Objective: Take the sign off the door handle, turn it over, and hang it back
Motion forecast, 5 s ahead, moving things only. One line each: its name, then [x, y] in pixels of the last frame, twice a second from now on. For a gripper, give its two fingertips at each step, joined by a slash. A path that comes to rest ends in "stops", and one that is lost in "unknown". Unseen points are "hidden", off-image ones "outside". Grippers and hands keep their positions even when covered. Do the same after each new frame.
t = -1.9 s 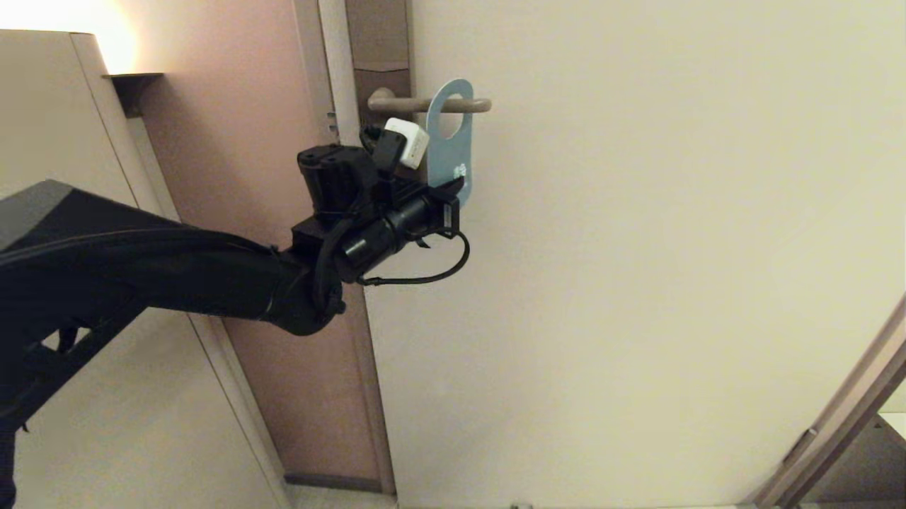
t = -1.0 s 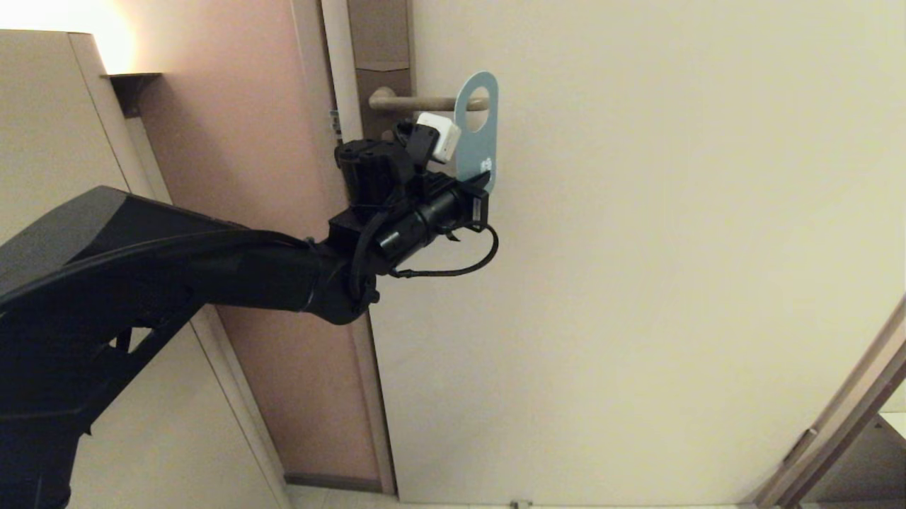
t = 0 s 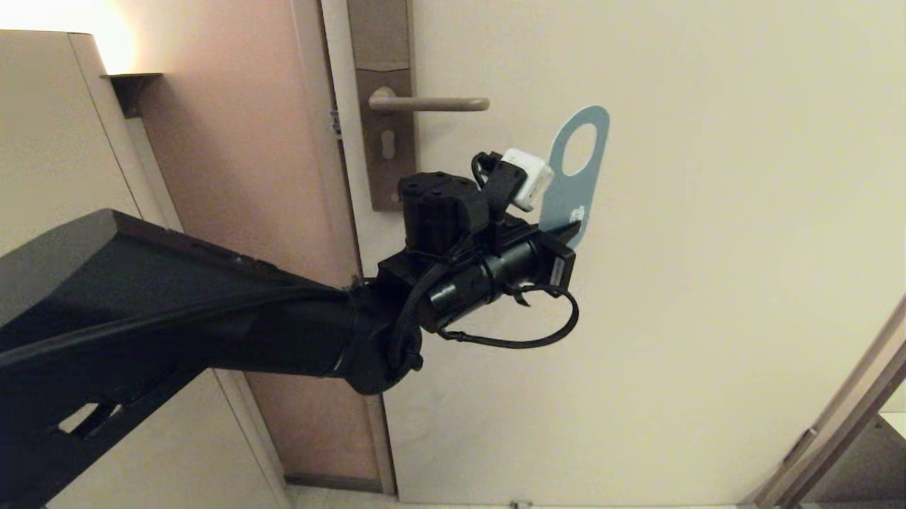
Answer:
blue door hanger sign: [571, 181] [599, 215] [578, 212] [569, 218] [562, 223] [565, 225] [604, 213] [643, 201] [663, 189] [670, 192] [679, 198]
robot's left gripper: [572, 226]/[574, 227] [603, 283]/[605, 285] [597, 301]/[599, 303] [594, 311]/[595, 314] [584, 323]/[585, 326] [589, 331]/[590, 334] [629, 325]/[630, 329] [671, 323]/[673, 327] [690, 289]/[693, 292] [691, 302]/[693, 305] [701, 309]/[703, 312]
robot's right gripper: outside outside outside outside outside outside outside [833, 422]/[832, 419] [794, 437]/[772, 399] [777, 453]/[731, 366] [736, 412]/[695, 322]

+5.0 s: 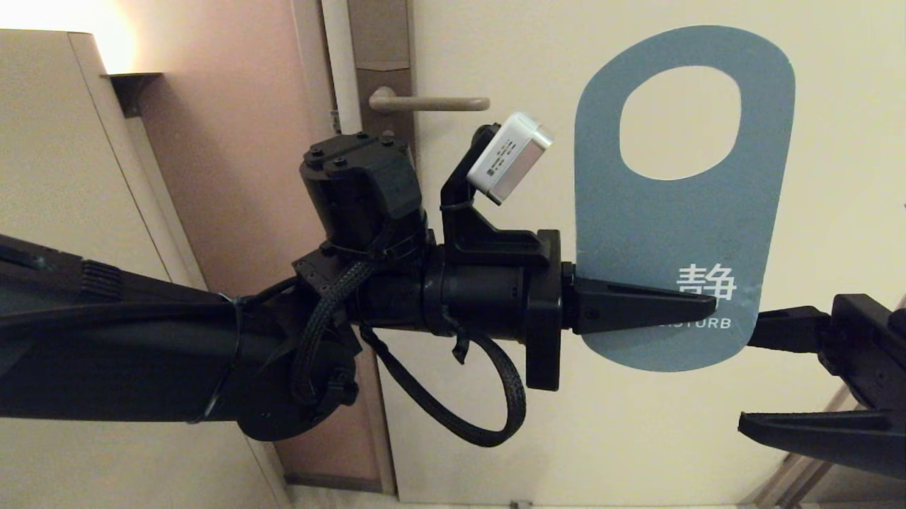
blue door hanger sign: [679, 198] [698, 201] [707, 205] [706, 205] [706, 204] [715, 208] [711, 214] [701, 220] [697, 226] [700, 233] [715, 229]
robot's left gripper: [701, 309]/[703, 312] [721, 322]/[724, 325] [728, 314]/[730, 317] [726, 316]/[728, 319] [725, 312]/[728, 315] [731, 317]/[734, 320] [742, 329]/[745, 332] [742, 333]/[744, 337] [726, 315]/[763, 365] [699, 295]/[761, 381] [655, 296]/[715, 388]
robot's right gripper: [736, 412]/[695, 322] [712, 416]/[666, 312] [688, 393]/[650, 297] [663, 382]/[632, 291] [654, 393]/[624, 297] [650, 383]/[625, 302] [636, 338]/[635, 335] [636, 342]/[635, 339] [636, 344]/[635, 342] [642, 352]/[641, 350] [652, 354]/[651, 351]

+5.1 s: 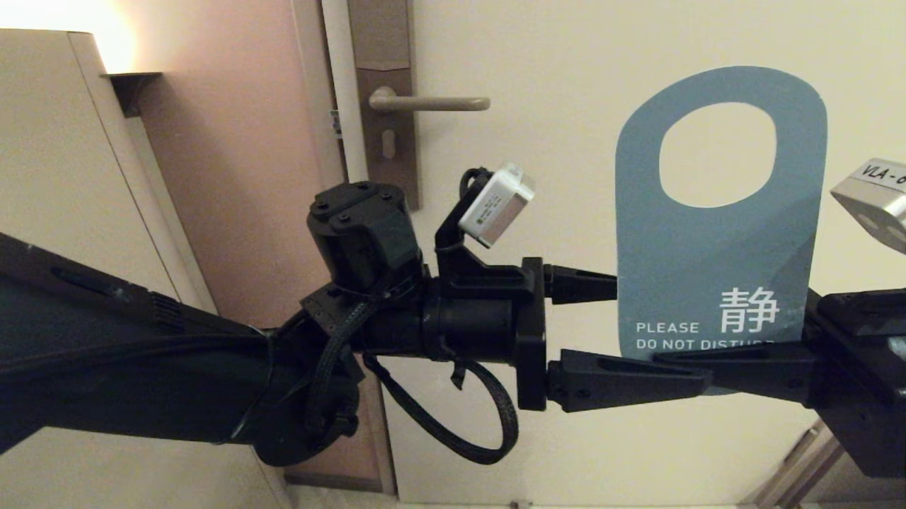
blue door hanger sign: [718, 229] [708, 185] [703, 182] [709, 182] [722, 185] [731, 193] [736, 198] [747, 196] [754, 197] [761, 199] [766, 212]
robot's left gripper: [643, 294]/[700, 383] [553, 274]/[592, 347] [488, 269]/[521, 341] [390, 299]/[394, 324] [218, 313]/[219, 314] [138, 383]/[139, 384] [112, 466]/[114, 467] [69, 471]/[71, 472] [75, 495]/[77, 496] outside outside
robot's right gripper: [652, 352]/[651, 349] [635, 298]/[635, 296] [629, 257]/[630, 256] [639, 267]/[641, 266] [646, 267]/[647, 266] [655, 276]/[656, 275] [663, 268]/[665, 267] [676, 266]/[678, 265] [679, 269]/[680, 269] [680, 274]/[682, 274] [699, 273]/[700, 272]

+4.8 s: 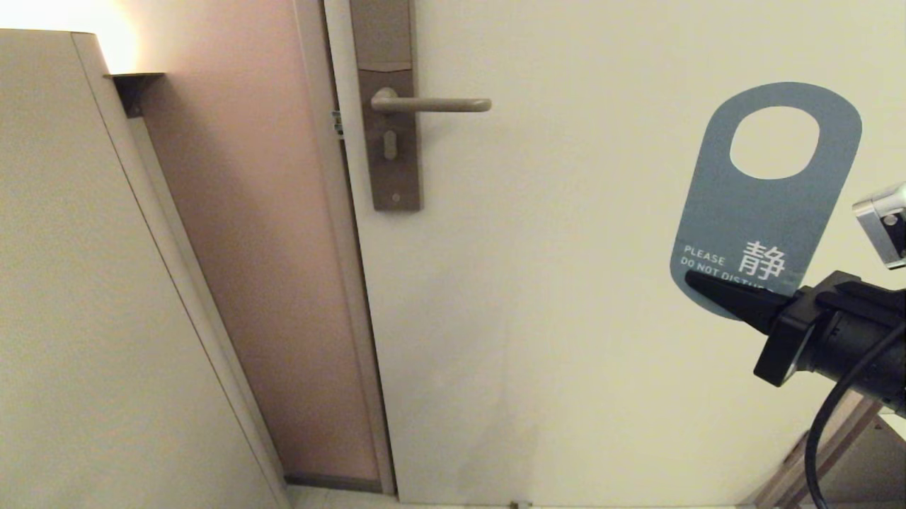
blue door hanger sign: [764, 201] [767, 228] [770, 256] [771, 277] [741, 207] [695, 167] [631, 162] [576, 153] [545, 143] [527, 136] [513, 136]
robot's right gripper: [689, 272]/[690, 271] [714, 294]/[715, 293] [706, 311]/[708, 310] [710, 334]/[712, 333] [684, 266]/[686, 266] [645, 226]/[647, 226] [601, 213]/[603, 213] [557, 206]/[559, 205] [527, 203]/[529, 203] [516, 192]/[518, 192] [504, 189]/[506, 189]

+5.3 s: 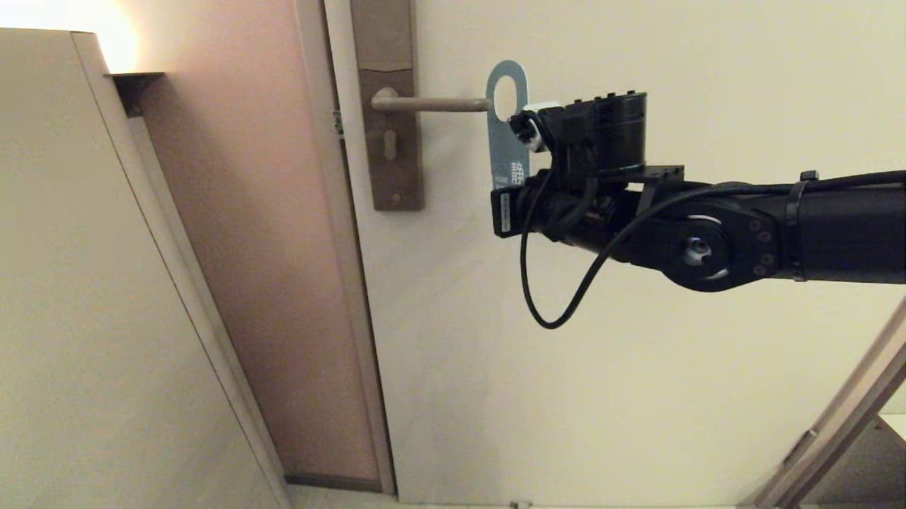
blue door hanger sign: [508, 139] [491, 139] [471, 141] [459, 145] [456, 152] [454, 160] [449, 167] [430, 153] [425, 145] [422, 148] [421, 154]
robot's right gripper: [500, 191]/[502, 191] [486, 194]/[488, 193] [469, 196]/[471, 196] [455, 202]/[458, 201] [457, 209]/[459, 209] [457, 224]/[459, 223] [437, 241]/[440, 240] [438, 226]/[440, 226] [436, 215]/[438, 215] [434, 219]/[436, 219] [421, 226]/[436, 222]

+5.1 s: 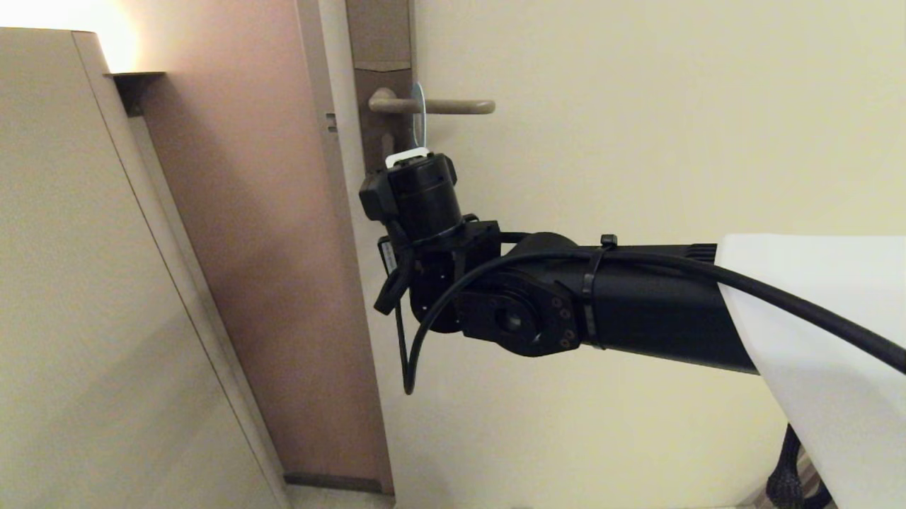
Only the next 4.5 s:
robot's right gripper: [412, 229]/[441, 222] [398, 232]/[457, 219] [397, 214]/[473, 199] [407, 207]/[490, 191] [439, 197]/[472, 191] [455, 193]/[457, 192] [460, 200]/[462, 199] [473, 195]/[475, 195] [442, 166]/[443, 165] [425, 164]/[426, 164]

